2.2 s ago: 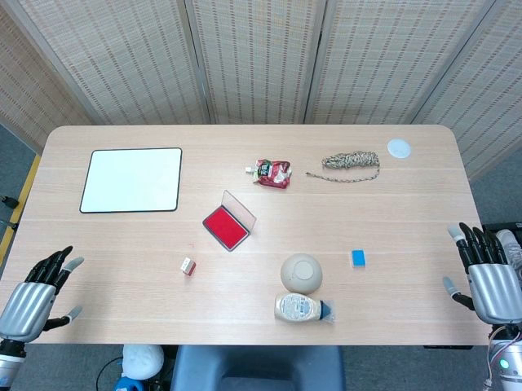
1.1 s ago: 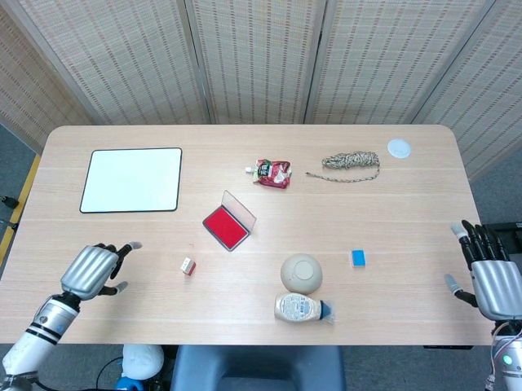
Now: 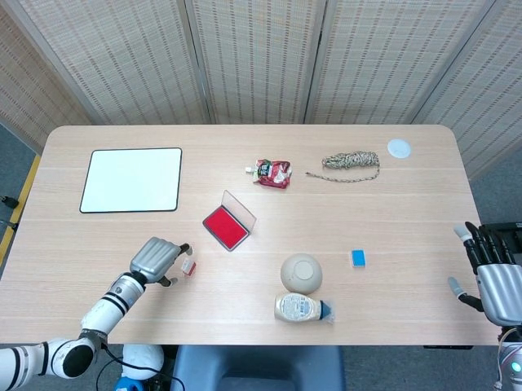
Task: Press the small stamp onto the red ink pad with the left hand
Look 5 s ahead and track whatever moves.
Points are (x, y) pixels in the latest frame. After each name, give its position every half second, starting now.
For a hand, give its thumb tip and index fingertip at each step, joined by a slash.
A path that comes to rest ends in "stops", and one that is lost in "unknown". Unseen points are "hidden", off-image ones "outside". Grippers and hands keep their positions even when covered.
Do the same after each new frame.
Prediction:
small white and red stamp: (188, 266) (188, 266) (188, 266) (188, 267) (188, 267) (186, 267) (184, 265) (188, 253) (206, 247) (219, 232) (224, 222)
left robot hand: (176, 279)/(191, 253) (182, 278)/(195, 257) (182, 276)/(193, 257) (181, 274)/(190, 258) (181, 274)/(188, 258) (180, 273)/(187, 258) (178, 270)/(184, 256) (182, 259)/(188, 244) (201, 253)/(207, 238) (214, 238)/(220, 224) (220, 228)/(226, 215)
right robot hand: (451, 279)/(457, 227) (452, 279)/(458, 227) (454, 279)/(460, 228) (454, 280)/(460, 228) (454, 280)/(460, 228) (454, 280)/(461, 228) (455, 279)/(462, 227) (456, 276)/(464, 225) (465, 275)/(477, 222) (478, 270)/(495, 215) (482, 264)/(499, 209)

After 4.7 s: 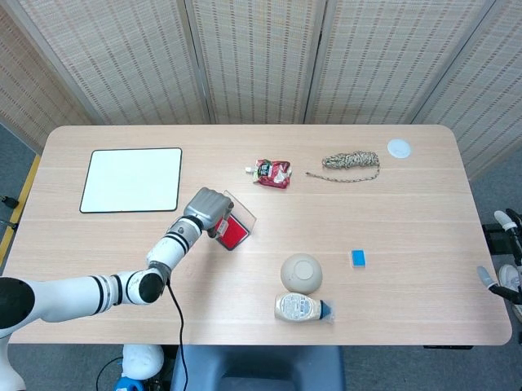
small white and red stamp: (222, 226) (225, 219) (227, 221) (226, 224) (225, 226) (224, 226) (211, 232) (205, 241) (204, 244) stops
left robot hand: (218, 233)/(224, 219) (222, 225)/(228, 213) (223, 226)/(229, 214) (223, 229)/(229, 217) (222, 233)/(228, 220) (221, 234)/(227, 219) (206, 238)/(212, 224) (200, 246)/(207, 233) (199, 248)/(206, 236) (196, 250)/(202, 237) (194, 249)/(203, 228)
right robot hand: (480, 267)/(497, 213) (484, 261)/(501, 206) (486, 259)/(504, 203) (488, 260)/(506, 204) (490, 261)/(509, 206) (490, 263)/(509, 207) (483, 265)/(500, 210) stops

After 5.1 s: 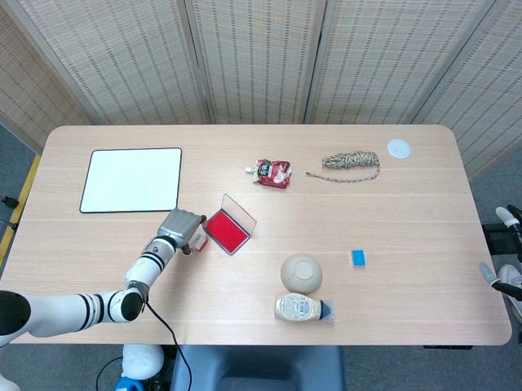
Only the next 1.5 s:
left robot hand: (193, 249)/(204, 226) (188, 251)/(201, 220) (134, 260)/(137, 208) (46, 289)/(24, 240)
right robot hand: (482, 264)/(498, 209) (480, 264)/(496, 209) (471, 263)/(484, 209) (459, 260)/(467, 209)

